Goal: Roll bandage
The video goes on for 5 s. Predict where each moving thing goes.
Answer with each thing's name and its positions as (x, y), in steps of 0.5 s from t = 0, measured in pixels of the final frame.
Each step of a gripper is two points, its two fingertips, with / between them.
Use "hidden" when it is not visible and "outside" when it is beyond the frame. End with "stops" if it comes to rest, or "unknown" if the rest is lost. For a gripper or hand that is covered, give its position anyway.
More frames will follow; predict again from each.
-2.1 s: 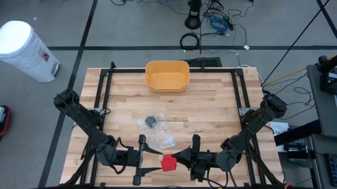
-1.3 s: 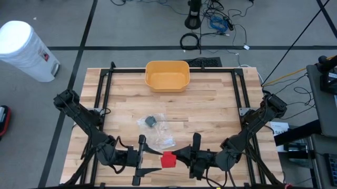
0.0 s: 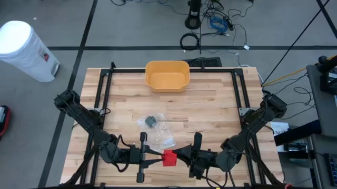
red bandage: (170, 158) (169, 157) (170, 156) (169, 158) (169, 157) (168, 157) (169, 162) (170, 167) (170, 167) (167, 165) (165, 166)
robot's left gripper: (165, 155)/(165, 159) (165, 160)/(165, 161) (164, 159)/(164, 159) (165, 155)/(165, 156) (168, 147)/(168, 147) (166, 146)/(166, 146) (165, 145)/(165, 146) (165, 144)/(166, 146) (154, 170)/(154, 175) (156, 176)/(157, 176) (161, 176)/(161, 175)
robot's right gripper: (172, 152)/(172, 151) (172, 152)/(172, 151) (172, 152)/(172, 151) (172, 153)/(172, 151) (171, 155)/(171, 154) (171, 155)/(171, 154) (171, 156)/(171, 155) (171, 160)/(171, 158) (171, 159)/(171, 158) (169, 155)/(169, 154) (166, 161)/(166, 159)

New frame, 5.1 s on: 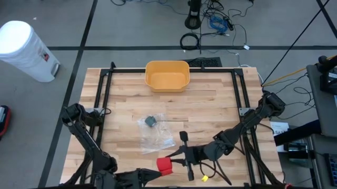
red bandage: (165, 166) (163, 164) (163, 163) (163, 163) (162, 161) (162, 161) (162, 158) (163, 159) (164, 162) (166, 164) (168, 167)
robot's left gripper: (162, 175)/(162, 174) (163, 174)/(163, 173) (165, 171)/(165, 170) (165, 170)/(165, 170) (165, 173)/(165, 173) (165, 173)/(165, 173) (162, 163)/(162, 163) (164, 157)/(164, 157) stops
robot's right gripper: (166, 159)/(165, 158) (164, 156)/(164, 155) (164, 154)/(163, 153) (163, 153)/(163, 152) (162, 151)/(162, 150) (162, 151)/(162, 150) (162, 151)/(162, 150) (164, 155)/(164, 154) (166, 159)/(165, 158) (167, 162)/(167, 160) (168, 163)/(168, 161)

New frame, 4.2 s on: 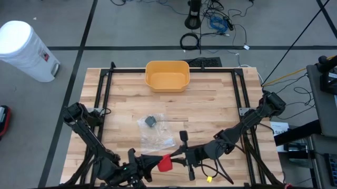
red bandage: (165, 163) (167, 165) (169, 167) (172, 172) (177, 179) (182, 186) stops
robot's left gripper: (163, 157)/(163, 157) (163, 159)/(163, 159) (162, 158)/(163, 160) (157, 170)/(158, 172) (162, 181)/(163, 182) (169, 182)/(169, 184) (170, 184)/(171, 186) (171, 184)/(171, 186) (171, 184)/(172, 187) (173, 183)/(173, 186) (174, 186)/(174, 187)
robot's right gripper: (166, 160)/(166, 159) (168, 162)/(167, 160) (170, 164)/(169, 162) (174, 173)/(173, 172) (182, 188)/(181, 187) (182, 187)/(181, 186) (180, 184)/(179, 183) stops

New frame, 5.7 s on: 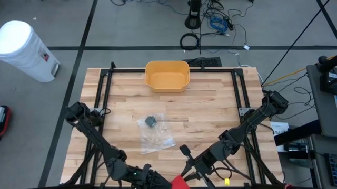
red bandage: (179, 184) (178, 184) (178, 184) (179, 185) (179, 185) (179, 185) (177, 183) (176, 181) (175, 180) (174, 179) (173, 177)
robot's left gripper: (171, 187)/(171, 187) (169, 185)/(169, 185) (170, 179)/(170, 179) (169, 179)/(169, 179) (162, 185)/(163, 187) (174, 172)/(174, 176) (172, 173)/(172, 177) (167, 168)/(168, 173) (171, 169)/(171, 174) (163, 167)/(164, 172) (168, 166)/(169, 171)
robot's right gripper: (178, 182)/(177, 181) (179, 182)/(178, 181) (179, 182)/(178, 181) (179, 182)/(178, 181) (179, 183)/(178, 181) (179, 182)/(178, 181) (177, 180)/(176, 178) (176, 179)/(175, 177) (175, 176)/(174, 175) (174, 175)/(173, 174) (173, 173)/(172, 171)

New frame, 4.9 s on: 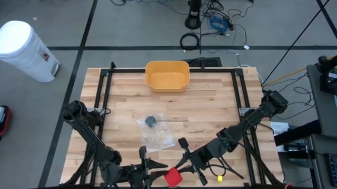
red bandage: (173, 177) (173, 177) (172, 174) (172, 174) (171, 174) (172, 174) (171, 173) (171, 172) (170, 169) (169, 167) (168, 165)
robot's left gripper: (168, 166)/(169, 171) (161, 169)/(162, 173) (167, 166)/(167, 171) (166, 166)/(167, 170) (164, 168)/(165, 173) (173, 161)/(173, 166) (160, 168)/(161, 172) (163, 169)/(164, 177) (167, 164)/(169, 172) (168, 159)/(170, 166) (168, 158)/(169, 161)
robot's right gripper: (173, 173)/(172, 171) (173, 173)/(172, 171) (171, 169)/(171, 168) (171, 169)/(171, 168) (171, 169)/(171, 168) (172, 169)/(171, 168) (172, 169)/(171, 168) (172, 169)/(171, 167) (171, 168)/(171, 167) (170, 163)/(169, 162) (169, 160)/(169, 158)

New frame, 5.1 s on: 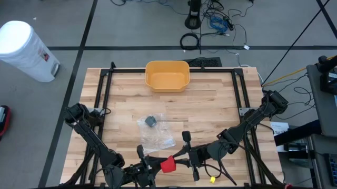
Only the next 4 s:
red bandage: (168, 165) (167, 169) (167, 174) (167, 177) (167, 179) (167, 179) (167, 178) (167, 177) (171, 171)
robot's left gripper: (167, 159)/(168, 161) (166, 165)/(167, 168) (167, 169)/(167, 172) (167, 171)/(167, 174) (167, 171)/(167, 174) (167, 172)/(167, 175) (167, 171)/(167, 174) (163, 167)/(164, 174) (152, 156)/(155, 162)
robot's right gripper: (170, 161)/(169, 158) (175, 165)/(174, 157) (178, 177)/(177, 170) (174, 182)/(174, 177) (173, 180)/(173, 175) (170, 178)/(169, 174) (170, 177)/(169, 175) (170, 177)/(170, 176) (173, 171)/(174, 170)

